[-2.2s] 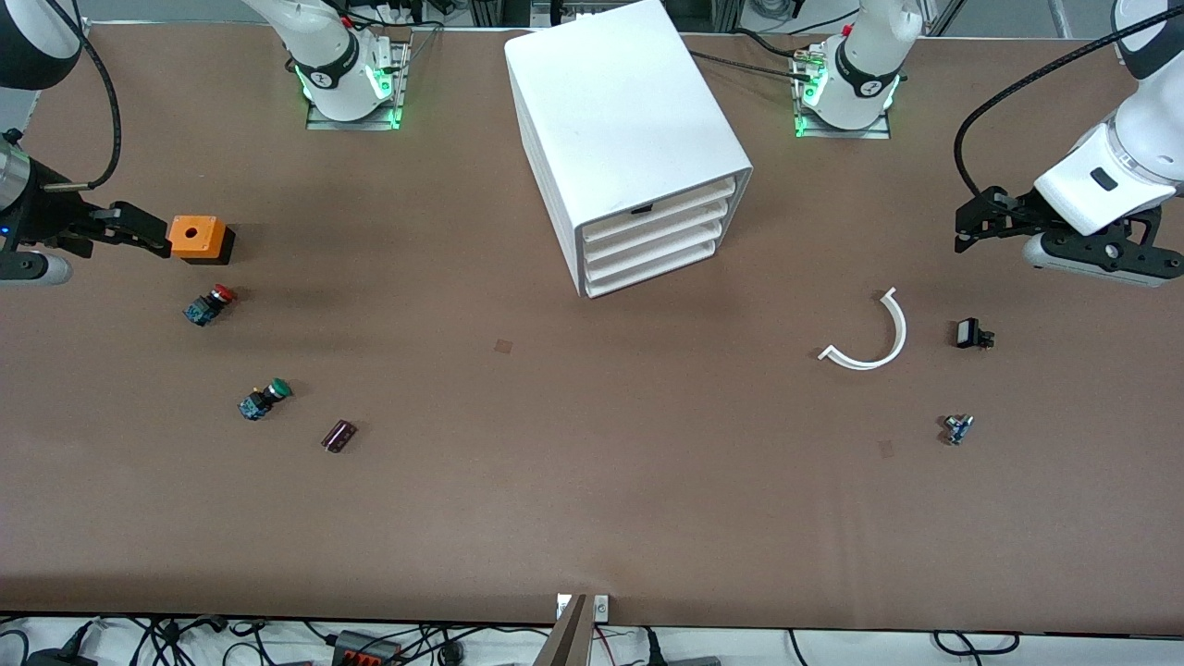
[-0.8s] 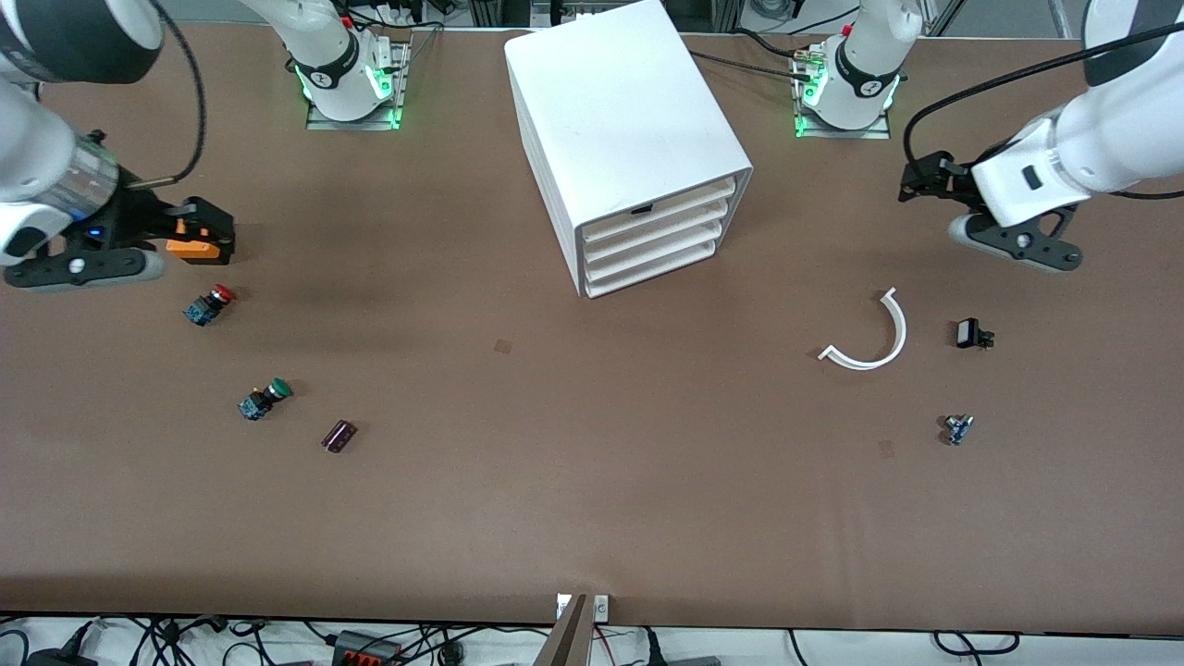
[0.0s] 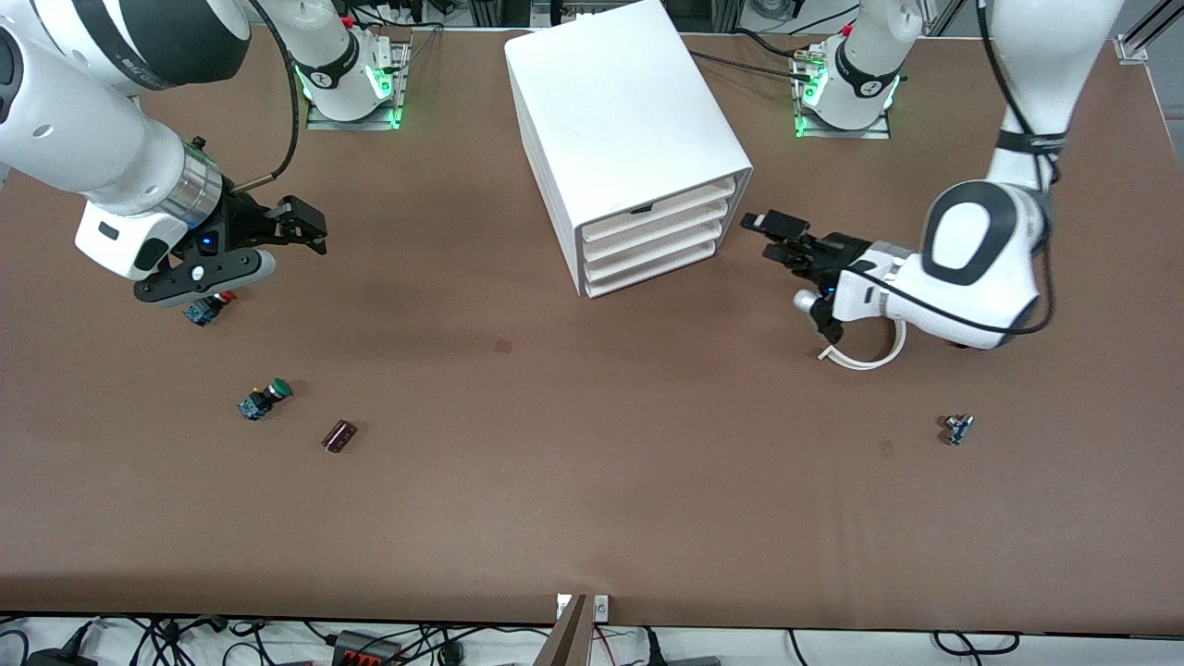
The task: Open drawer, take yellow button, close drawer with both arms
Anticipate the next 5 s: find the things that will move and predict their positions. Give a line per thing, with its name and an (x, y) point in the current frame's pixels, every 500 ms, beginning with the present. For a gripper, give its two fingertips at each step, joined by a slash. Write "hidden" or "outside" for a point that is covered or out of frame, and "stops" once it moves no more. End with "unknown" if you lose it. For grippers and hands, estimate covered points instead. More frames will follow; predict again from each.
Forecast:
white top drawer: (633, 141) (633, 141) (633, 141) (642, 163) (655, 193) (667, 221) stops
yellow push button: hidden hidden hidden (646, 215) (655, 232) (669, 259) (672, 265) stops
robot's left gripper: (741, 220)/(760, 249) (705, 203)/(710, 232) (691, 191)/(693, 212) (690, 204)/(690, 210) (719, 263)/(720, 268) (730, 278)/(731, 299) (788, 271)/(802, 306) (838, 286)/(882, 314) (889, 304)/(951, 332) (889, 315)/(954, 333) (887, 316)/(952, 333)
robot's right gripper: (253, 269)/(320, 250) (311, 282)/(376, 258) (383, 294)/(447, 266) (475, 279)/(537, 253) (542, 267)/(601, 242) (598, 258)/(653, 235) (638, 260)/(690, 240) (644, 271)/(693, 253) (649, 278)/(694, 264) (657, 274)/(699, 262) (664, 276)/(690, 268)

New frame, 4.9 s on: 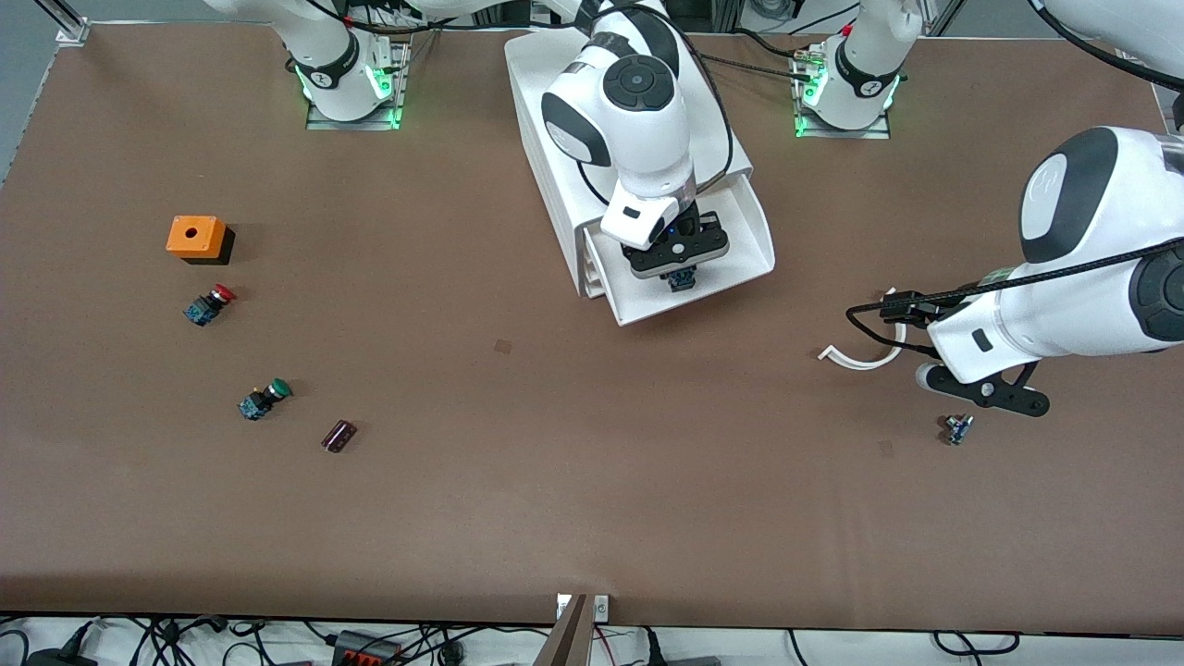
white top drawer: (670, 226) (670, 226) (670, 226) (670, 226) (670, 226) (650, 182) (639, 155) (633, 141) stops
yellow push button: (677, 266) (675, 268) hidden hidden (422, 340) (403, 350) stops
robot's left gripper: (888, 316)/(954, 333) (867, 317)/(932, 324) (811, 338)/(871, 333) (743, 340)/(798, 328) (684, 320)/(735, 305) (653, 286)/(704, 272) (633, 249)/(683, 234) (631, 236)/(682, 222) (634, 240)/(685, 225) (722, 284)/(783, 277) (828, 294)/(897, 294)
robot's right gripper: (663, 275)/(691, 268) (663, 278)/(689, 271) (616, 282)/(646, 277) (465, 345)/(495, 342) (402, 356)/(429, 351) (378, 363)/(402, 357) (387, 362)/(410, 357) (385, 364)/(409, 358) (348, 369)/(401, 358) (264, 348)/(329, 339) (192, 333)/(262, 329)

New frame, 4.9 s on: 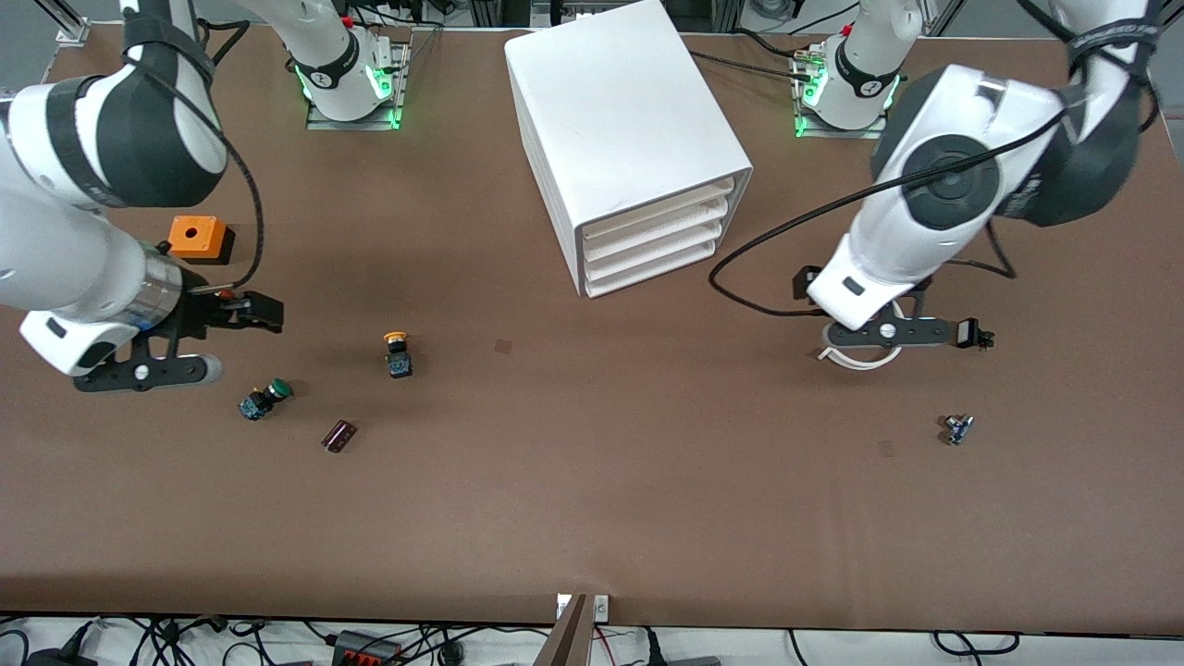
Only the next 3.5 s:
robot's left gripper: (812, 297)/(880, 294) (911, 270)/(983, 277) (956, 254)/(1025, 264) (951, 247)/(1021, 258) stops
robot's right gripper: (205, 332)/(274, 326) (145, 328)/(217, 329) (58, 307)/(132, 313) (15, 294)/(90, 302) (26, 275)/(103, 282) (51, 245)/(124, 251) (59, 234)/(131, 240) (60, 233)/(133, 239)

